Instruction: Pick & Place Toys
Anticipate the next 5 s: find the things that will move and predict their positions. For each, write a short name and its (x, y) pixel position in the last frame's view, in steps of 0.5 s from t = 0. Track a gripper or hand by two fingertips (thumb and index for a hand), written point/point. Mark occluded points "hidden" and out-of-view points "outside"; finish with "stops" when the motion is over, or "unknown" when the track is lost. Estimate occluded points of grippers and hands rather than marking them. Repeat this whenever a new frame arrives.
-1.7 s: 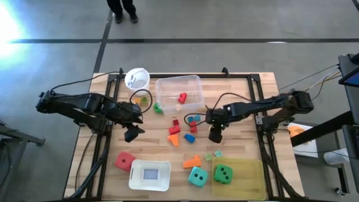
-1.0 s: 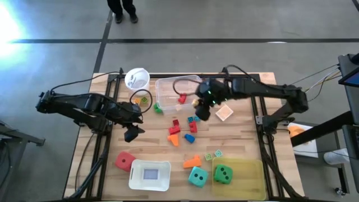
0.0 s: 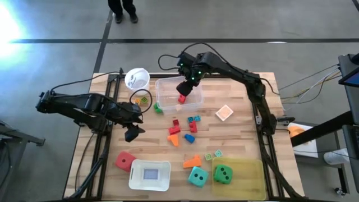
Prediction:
human hand: outside outside outside outside outside outside outside (22, 51)/(20, 56) (7, 80)/(5, 85) outside outside
robot's right gripper: (185, 92)/(187, 89) (180, 95)/(184, 93) (175, 98)/(179, 96) (175, 101)/(178, 100) (178, 104)/(181, 103) (180, 106)/(183, 104) (180, 106)/(183, 104) (178, 108)/(186, 103) (177, 108)/(186, 102) (176, 104)/(186, 98) (182, 102)/(191, 93)

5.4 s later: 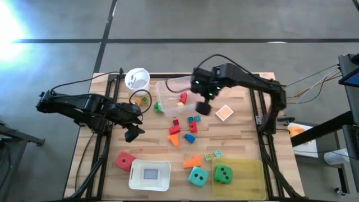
wooden cube: (224, 113) (224, 113) (224, 113) (224, 113) (224, 113) (224, 113) (224, 113) (224, 113) (224, 111) (219, 106) (215, 102)
robot's left gripper: (142, 124)/(144, 132) (142, 124)/(144, 133) (142, 125)/(144, 134) (141, 127)/(143, 136) (141, 127)/(143, 136) (140, 128)/(142, 136) (140, 128)/(141, 136) (140, 128)/(141, 136) (140, 128)/(142, 136) (142, 124)/(146, 131) (155, 113)/(159, 116)
robot's right gripper: (199, 109)/(202, 97) (211, 107)/(223, 103) (212, 109)/(225, 110) (219, 107)/(229, 115) (219, 108)/(228, 116) (218, 111)/(228, 118) (219, 113)/(227, 120) (218, 114)/(227, 119) (216, 113)/(225, 113) (217, 115)/(225, 112) (217, 107)/(223, 99)

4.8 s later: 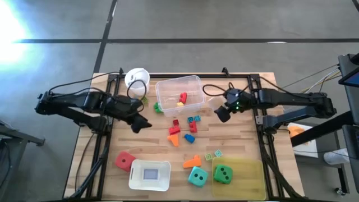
wooden cube: (217, 104) (214, 98) (198, 101) (189, 104) (186, 105) (184, 106) (183, 107) (180, 109) (164, 128) (152, 152) (150, 169)
robot's left gripper: (148, 121)/(152, 126) (163, 106)/(167, 106) (170, 103)/(174, 102) (177, 101)/(182, 101) (180, 102)/(184, 102) (185, 105)/(186, 105) (185, 106)/(186, 106) (179, 108)/(180, 108) (164, 128)/(165, 129) (152, 152)/(153, 154) (149, 169)/(151, 170)
robot's right gripper: (215, 111)/(222, 106) (214, 106)/(219, 96) (202, 110)/(205, 97) (193, 111)/(195, 99) (189, 112)/(191, 99) (187, 112)/(189, 99) (186, 116)/(189, 99) (189, 117)/(192, 100) (194, 121)/(199, 105) (198, 128)/(203, 111) (201, 137)/(206, 120)

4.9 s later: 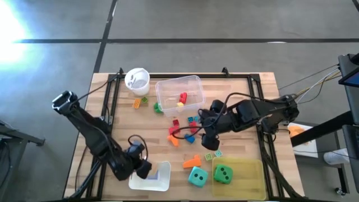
wooden cube: (150, 168) (150, 172) (151, 173) (152, 174) stops
robot's left gripper: (149, 167)/(151, 168) (149, 170)/(151, 170) (151, 172)/(152, 173) (151, 172)/(152, 173) (154, 175)/(156, 176) (156, 175)/(157, 176) (155, 177)/(155, 179) (155, 175)/(156, 178) (154, 176)/(154, 178) (153, 174)/(155, 179) (152, 175)/(153, 181)
robot's right gripper: (200, 135)/(205, 118) (204, 139)/(210, 123) (206, 140)/(213, 126) (204, 141)/(209, 127) stops

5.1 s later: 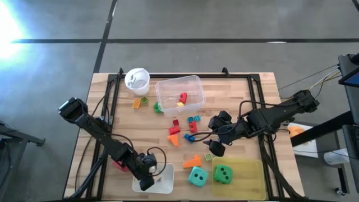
robot's left gripper: (151, 175)/(154, 182) (151, 174)/(154, 183) (150, 172)/(153, 181) (150, 172)/(153, 181) (148, 167)/(151, 175) (148, 165)/(152, 174) (148, 161)/(151, 169) (156, 164)/(156, 164) (132, 170)/(132, 171) (130, 165)/(124, 178) (127, 158)/(121, 171)

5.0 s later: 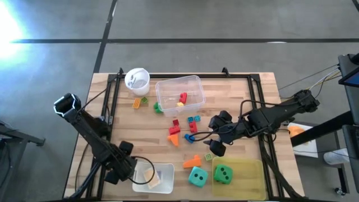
robot's left gripper: (127, 158)/(121, 172) (128, 158)/(121, 171) (130, 155)/(123, 171) (129, 154)/(123, 170) (130, 156)/(121, 170) (131, 155)/(121, 168) (131, 155)/(123, 169) (131, 156)/(125, 171) (130, 158)/(126, 170) (130, 158)/(126, 169) (129, 157)/(127, 167)

